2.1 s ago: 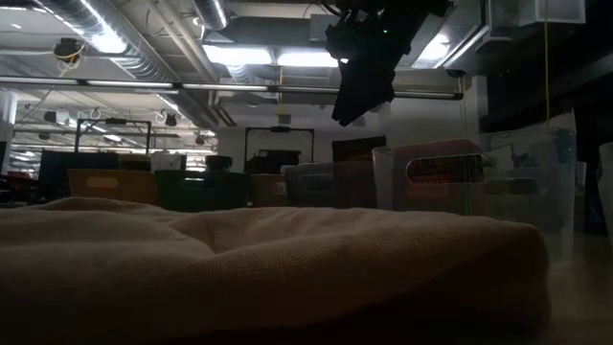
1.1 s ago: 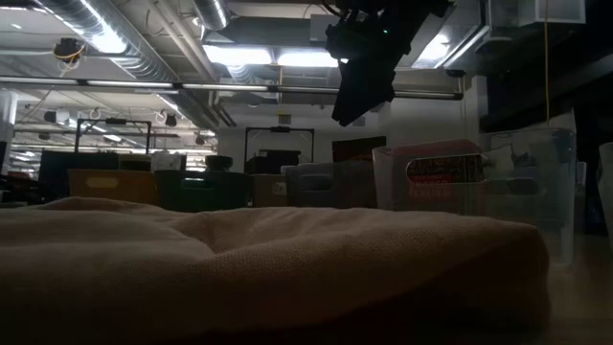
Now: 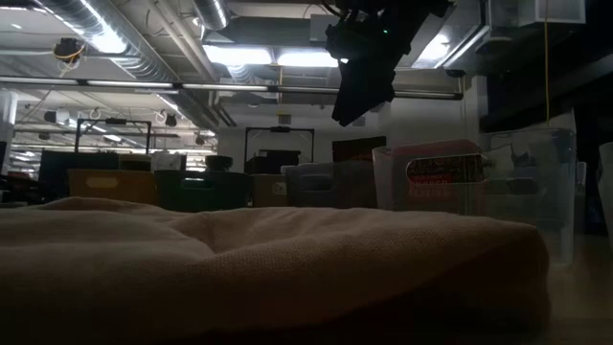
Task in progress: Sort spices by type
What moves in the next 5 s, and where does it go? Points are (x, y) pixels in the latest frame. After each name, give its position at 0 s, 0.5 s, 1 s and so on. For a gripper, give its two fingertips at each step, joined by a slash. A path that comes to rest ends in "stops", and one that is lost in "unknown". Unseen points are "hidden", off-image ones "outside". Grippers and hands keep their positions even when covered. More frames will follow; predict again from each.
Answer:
red spice box: hidden hidden hidden hidden hidden hidden hidden (118, 52) (252, 36) (259, 38) (265, 39)
robot's left gripper: outside outside outside outside outside outside outside (141, 84)/(127, 50) (251, 68)/(248, 42) (260, 57)/(256, 29) (268, 69)/(265, 42)
robot's right gripper: (335, 119)/(342, 124) (335, 119)/(342, 124) (335, 119)/(342, 124) (335, 118)/(342, 124) (335, 119)/(342, 124) (329, 115)/(336, 120) (313, 100)/(320, 108) (314, 56)/(313, 77) (316, 5)/(308, 36) outside/(293, 22) outside/(295, 25)

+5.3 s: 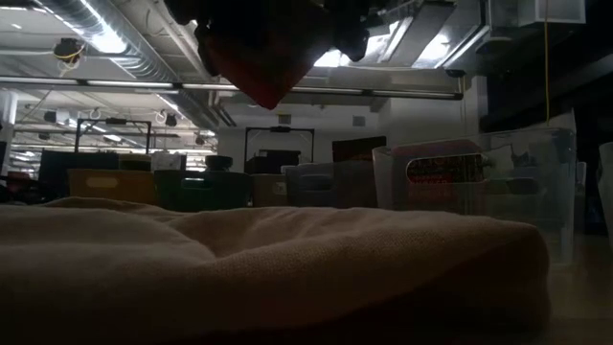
red spice box: (269, 40) (268, 38) (267, 35) (269, 31) (250, 33) (230, 32) (238, 38) (248, 35) (266, 31) (314, 18) (357, 17)
robot's left gripper: (268, 70)/(264, 43) (272, 65)/(268, 37) (274, 63)/(271, 34) (274, 61)/(270, 31) (253, 60)/(245, 26) (236, 60)/(227, 22) (239, 69)/(232, 34) (255, 61)/(251, 24) (266, 52)/(263, 14) (294, 28)/outside (361, 32)/outside
robot's right gripper: outside/(295, 32) outside/(296, 22) outside/(295, 26) outside/(297, 26) outside/(292, 38) outside/(309, 35) outside/(295, 26) outside/(313, 26) outside/(328, 34) outside/(396, 35) outside/(433, 16)

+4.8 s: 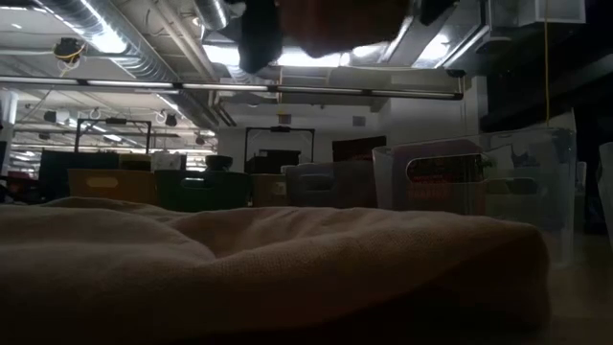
red spice box: (343, 10) (378, 27) (413, 45) (406, 23) (398, 0) hidden hidden hidden hidden (424, 0) (433, 16)
robot's left gripper: (333, 23)/outside (389, 55)/(398, 18) (403, 68)/(413, 25) (396, 53)/(402, 18) (403, 1)/outside outside outside outside outside outside (402, 7)/outside
robot's right gripper: outside/(420, 23) (443, 2)/(421, 12) outside/(437, 7) outside outside outside outside outside outside outside (470, 40)/(459, 22)

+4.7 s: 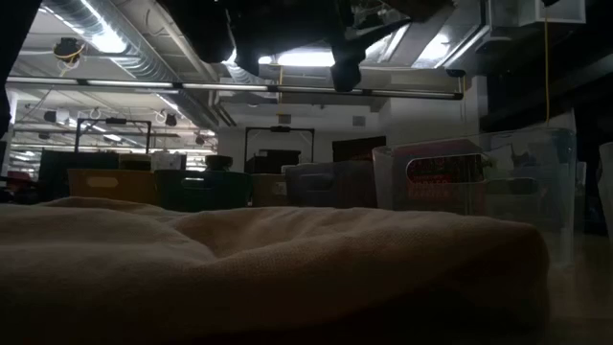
red spice box: (424, 0) (439, 27) (453, 53) (456, 68) (443, 64) (434, 57) (433, 57) (449, 25) (457, 18) (462, 60) (474, 113)
robot's left gripper: outside (403, 1)/outside (420, 17)/(417, 6) (419, 34)/(415, 28) (421, 29)/(416, 20) (419, 40)/(412, 31) (417, 44)/(412, 37) (424, 30)/(423, 20) (428, 28)/(428, 17) (455, 80)/(459, 70) (456, 118)/(464, 104)
robot's right gripper: outside (483, 46)/(474, 30) (482, 89)/(481, 76) (466, 84)/(468, 78) (445, 81)/(451, 77) (432, 75)/(438, 72) (429, 85)/(435, 82) (464, 74)/(460, 72) (543, 36)/(518, 35) (576, 17)/(542, 22) outside

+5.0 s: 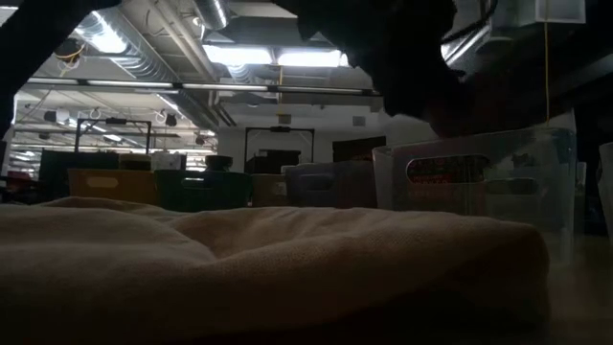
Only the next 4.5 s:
red spice box: (474, 113) (464, 161) (463, 194) stops
robot's left gripper: (456, 118)/(464, 104) (440, 152)/(450, 138) (448, 171)/(463, 156) (444, 120)/(461, 95) outside (220, 31)/outside (179, 76)/(159, 48) (172, 70)/(145, 43) stops
robot's right gripper: outside outside outside outside (512, 3)/(514, 19) (514, 17)/(510, 42) (505, 10)/(493, 34) (481, 75)/(468, 95) (489, 122)/(480, 136) (494, 105)/(482, 121)

